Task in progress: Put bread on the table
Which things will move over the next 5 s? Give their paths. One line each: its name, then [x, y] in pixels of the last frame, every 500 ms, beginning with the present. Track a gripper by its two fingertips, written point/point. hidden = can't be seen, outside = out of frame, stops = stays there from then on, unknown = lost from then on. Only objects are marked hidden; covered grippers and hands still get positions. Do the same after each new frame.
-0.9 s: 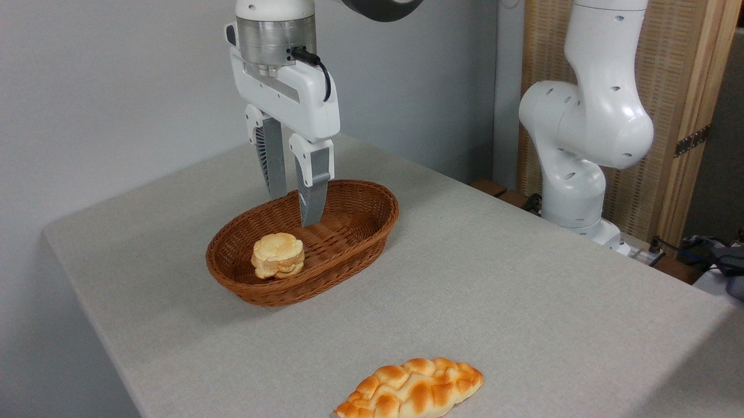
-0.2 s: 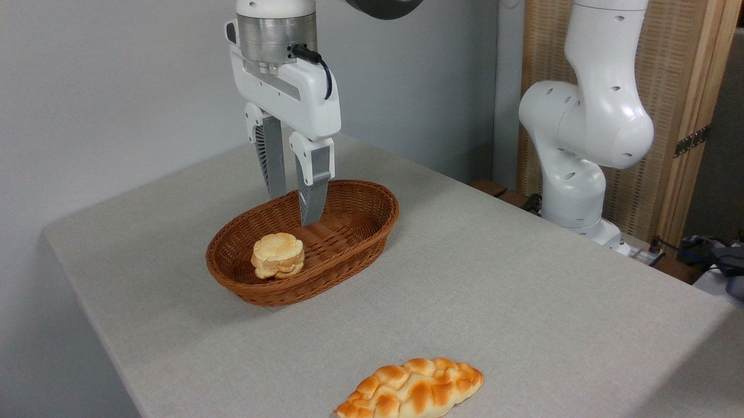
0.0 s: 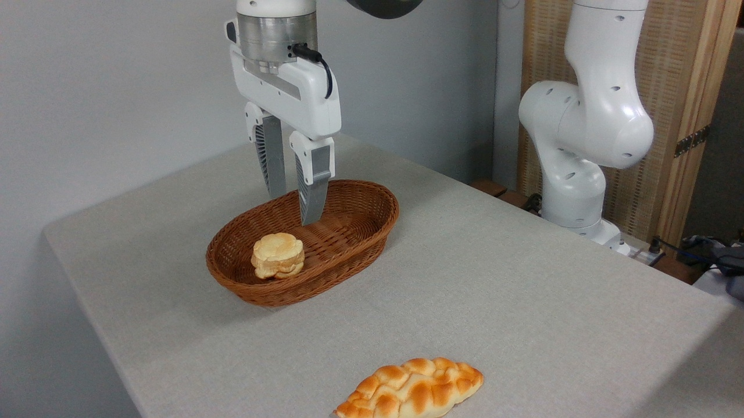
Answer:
round golden bread roll: [278, 255] [278, 255] [278, 255] [278, 255] [278, 255] [277, 256] [277, 256] [274, 253] [278, 244] [307, 259] [341, 307]
robot gripper: [278, 197]/[310, 224] [272, 190]/[307, 216] [271, 194]/[299, 219] [269, 216]/[294, 242] [269, 238]/[291, 261] [271, 239]/[290, 261] [274, 241]/[290, 260] [272, 238]/[286, 256] [274, 227]/[291, 245] [300, 240]/[322, 260] [330, 287]/[356, 310]

